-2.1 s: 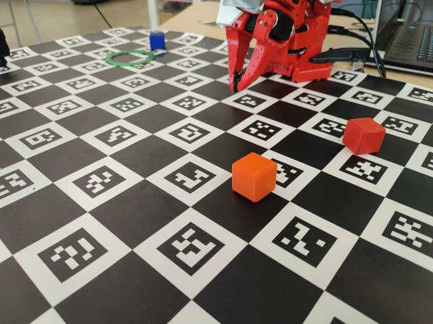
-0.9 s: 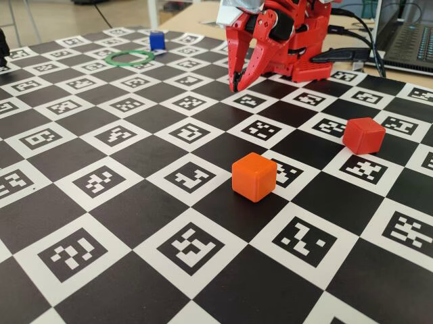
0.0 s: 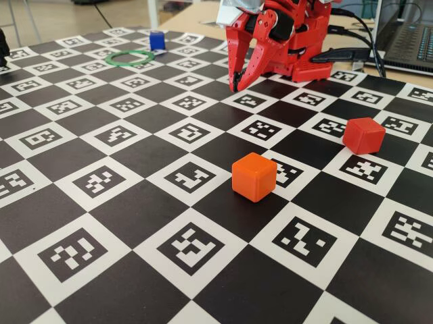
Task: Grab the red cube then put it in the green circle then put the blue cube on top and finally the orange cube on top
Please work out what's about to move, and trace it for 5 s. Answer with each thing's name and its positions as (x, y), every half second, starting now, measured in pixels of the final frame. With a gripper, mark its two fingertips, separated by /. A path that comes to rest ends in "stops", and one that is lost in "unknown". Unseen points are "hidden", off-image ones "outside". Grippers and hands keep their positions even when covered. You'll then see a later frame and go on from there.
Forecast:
red robot gripper: (240, 90)/(234, 92) (240, 90)/(234, 92) (238, 77)/(233, 78) (235, 57)/(231, 58) outside outside outside (364, 19)/(368, 19) (384, 60)/(408, 51) (368, 100)/(393, 86) (352, 124)/(380, 110)

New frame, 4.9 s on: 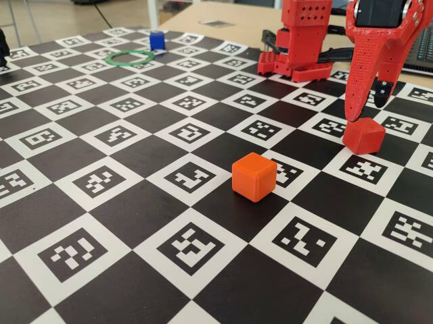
red cube: (364, 136) (364, 136) (364, 136) (365, 136) (366, 136) (366, 136) (365, 136) (364, 136) (364, 136) (366, 136) (346, 97)
red robot gripper: (351, 121)/(380, 107) (354, 139)/(380, 121) (346, 151)/(374, 130) (343, 155)/(376, 134) (349, 156)/(385, 138) (340, 155)/(381, 136) (330, 156)/(379, 140) (330, 155)/(379, 142) (343, 154)/(379, 142) (349, 155)/(382, 142) (328, 116)/(363, 99)

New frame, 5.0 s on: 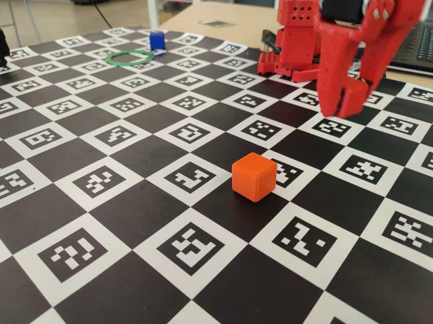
red cube: (346, 97) (233, 3) (176, 2) hidden (127, 11) (130, 23) (131, 33) (128, 36) (128, 39) stops
red robot gripper: (328, 116)/(363, 99) (209, 18)/(248, 8) (159, 12)/(186, 5) (126, 4)/(146, 1) (117, 17)/(137, 12) (121, 33)/(139, 27) (122, 44)/(140, 37) (120, 47)/(138, 40) (119, 49)/(138, 43) stops

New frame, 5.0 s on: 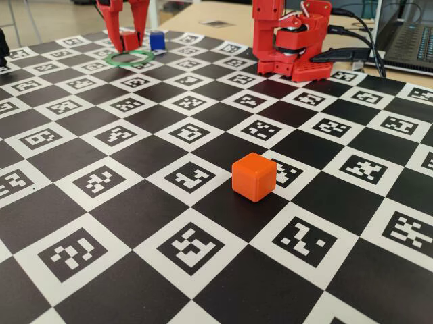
red cube: (129, 41) (131, 48) (130, 49) stops
red robot gripper: (120, 52)/(140, 45) (122, 59)/(142, 52) (120, 61)/(141, 53) (122, 61)/(142, 54) (122, 61)/(141, 54) (109, 62)/(141, 54) (101, 61)/(142, 54) (103, 60)/(145, 55) (100, 54)/(144, 49) (93, 31)/(138, 29) outside

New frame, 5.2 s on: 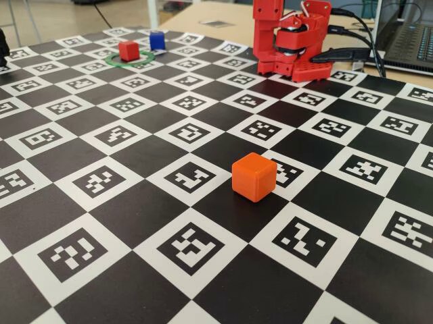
red robot gripper: outside outside outside (134, 16)/(174, 14) (134, 23)/(174, 22) (133, 36)/(174, 34) (130, 41)/(173, 40) (127, 42)/(173, 41) stops

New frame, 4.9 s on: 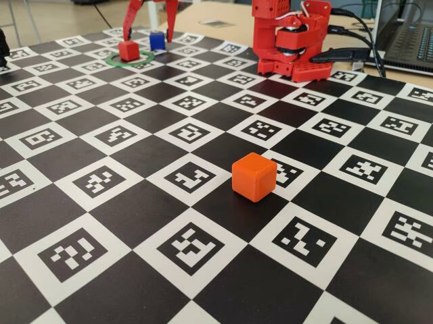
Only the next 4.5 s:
blue cube: (157, 40) (158, 40) (160, 40) (161, 40) (160, 30) hidden hidden hidden (139, 1) (137, 11)
red robot gripper: (126, 42)/(169, 42) (134, 42)/(170, 41) (143, 43)/(170, 41) (151, 43)/(170, 40) (150, 34)/(170, 30) outside outside outside (128, 3)/(149, 0) (126, 15)/(147, 11)

